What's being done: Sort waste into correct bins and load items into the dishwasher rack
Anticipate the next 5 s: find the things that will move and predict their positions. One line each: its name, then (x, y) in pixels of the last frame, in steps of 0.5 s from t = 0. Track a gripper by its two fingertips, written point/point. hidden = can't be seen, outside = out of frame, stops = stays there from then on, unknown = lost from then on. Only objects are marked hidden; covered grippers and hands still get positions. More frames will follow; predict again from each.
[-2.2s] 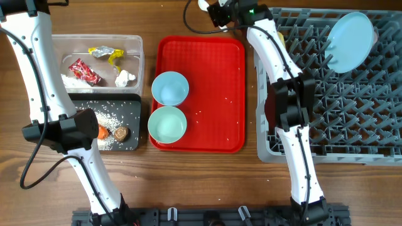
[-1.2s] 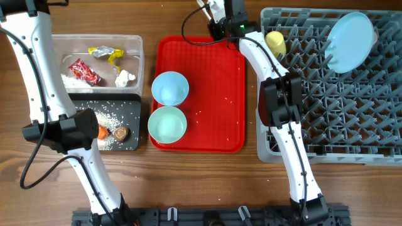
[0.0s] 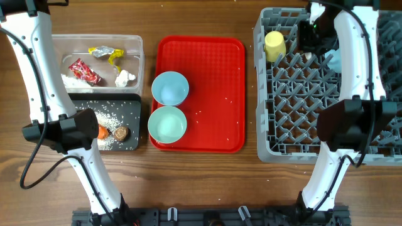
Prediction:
white plastic spoon: (307, 46) (304, 67) (304, 71) hidden hidden (305, 73) (305, 73) (305, 73) (305, 73) hidden (305, 73)
light blue bowl: (170, 89) (170, 89) (170, 89) (170, 89) (170, 89) (170, 89) (170, 89) (170, 87) (182, 82) (318, 84) (375, 97)
robot's right gripper: (303, 52)/(304, 52) (288, 69)/(316, 70) (255, 73)/(265, 73) (252, 93)/(264, 93) (205, 59)/(215, 56) (181, 78)/(194, 73) (182, 87)/(190, 84) (185, 86)/(186, 86) (193, 72)/(194, 72) (352, 79)/(352, 79) outside

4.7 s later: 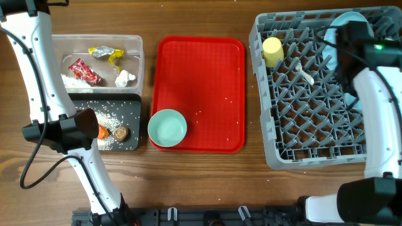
light blue bowl: (360, 94) (382, 98) (355, 87) (343, 82) hidden (329, 77) stops
light blue plate: (347, 42) (347, 42) (347, 42) (346, 38) (345, 34) stops
robot's right gripper: (389, 97)/(390, 97) outside (381, 84)/(381, 84) (341, 81)/(341, 81) (287, 77)/(305, 74) (188, 89)/(198, 87) (179, 123)/(189, 121) (180, 127)/(191, 125) (183, 128)/(188, 127) (186, 129)/(186, 129) (184, 123)/(184, 123)

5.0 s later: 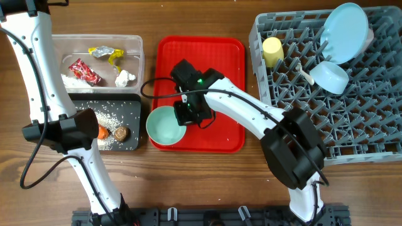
mint green bowl: (166, 126) (227, 82) (368, 114) hidden hidden hidden hidden hidden (333, 116) stops
robot's right gripper: (184, 123)/(184, 123) (254, 83)/(255, 83) outside outside (371, 116)/(371, 116) (321, 121)/(334, 121) (282, 48)/(319, 51) (277, 42)/(314, 44) stops

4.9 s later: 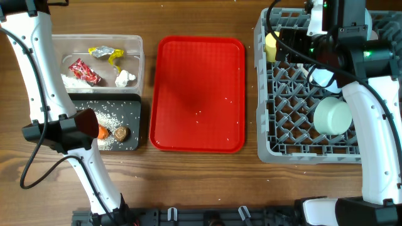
robot's left gripper: outside outside outside outside outside outside outside outside (40, 84)/(75, 57) (80, 111)/(106, 98) (95, 121)/(120, 111)
robot's right gripper: (277, 42)/(314, 44) (277, 42)/(314, 44) (277, 42)/(313, 44) (331, 12)/(387, 5) (297, 106)/(337, 97) (277, 116)/(310, 111) (274, 119)/(306, 113) stops

